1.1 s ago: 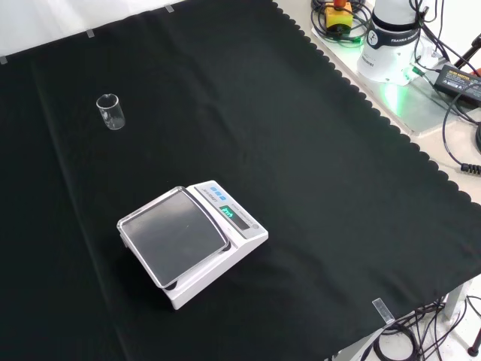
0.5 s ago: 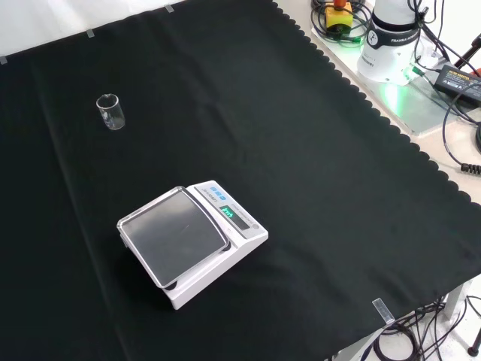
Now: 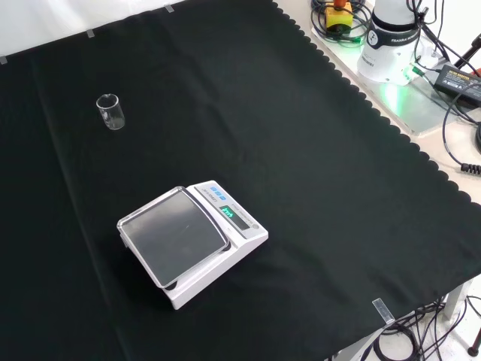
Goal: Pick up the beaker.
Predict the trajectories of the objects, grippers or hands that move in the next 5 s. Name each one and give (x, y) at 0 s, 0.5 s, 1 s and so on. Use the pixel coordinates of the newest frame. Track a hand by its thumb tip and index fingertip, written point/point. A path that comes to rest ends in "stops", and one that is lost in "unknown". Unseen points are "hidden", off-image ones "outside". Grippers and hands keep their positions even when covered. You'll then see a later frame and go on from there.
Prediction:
five-fingered robot hand: outside outside (147, 38)/(98, 17) (104, 71)/(59, 51) (97, 82)/(58, 62) (91, 94)/(58, 74) (93, 106)/(62, 87) (98, 112)/(70, 95) (103, 114)/(76, 99) (107, 117)/(83, 103) (111, 118)/(93, 105)

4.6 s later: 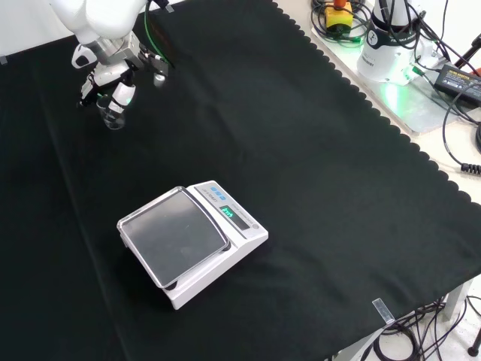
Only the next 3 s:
clear glass beaker: (110, 112) (117, 112) (124, 111) (128, 98) (126, 66) (140, 35) (173, 29)
five-fingered robot hand: (108, 117)/(84, 104) (112, 118)/(95, 105) (116, 120)/(105, 106) (119, 110)/(109, 92) (128, 82)/(106, 59) (146, 50)/(122, 28) (177, 47)/(152, 26)

